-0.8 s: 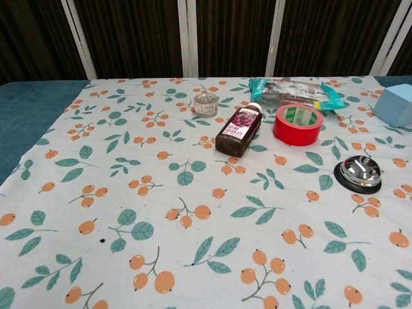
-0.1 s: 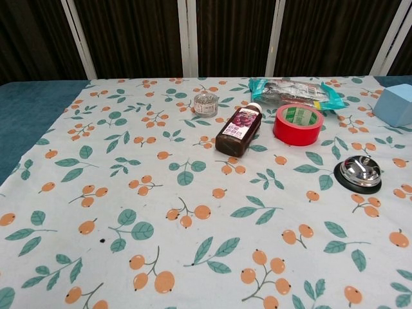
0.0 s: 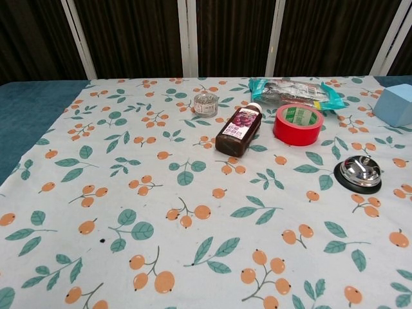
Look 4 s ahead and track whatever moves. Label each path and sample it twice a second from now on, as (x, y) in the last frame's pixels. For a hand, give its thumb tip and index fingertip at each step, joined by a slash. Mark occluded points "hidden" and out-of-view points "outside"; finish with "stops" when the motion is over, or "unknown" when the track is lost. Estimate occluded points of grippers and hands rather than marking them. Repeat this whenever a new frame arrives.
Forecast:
five-fingered robot hand: outside (411, 119)/(396, 84) (391, 131)/(365, 103) (373, 143)/(338, 122) (366, 156)/(331, 136) (363, 162)/(327, 143) (362, 159)/(326, 139) (402, 97)/(365, 61) outside

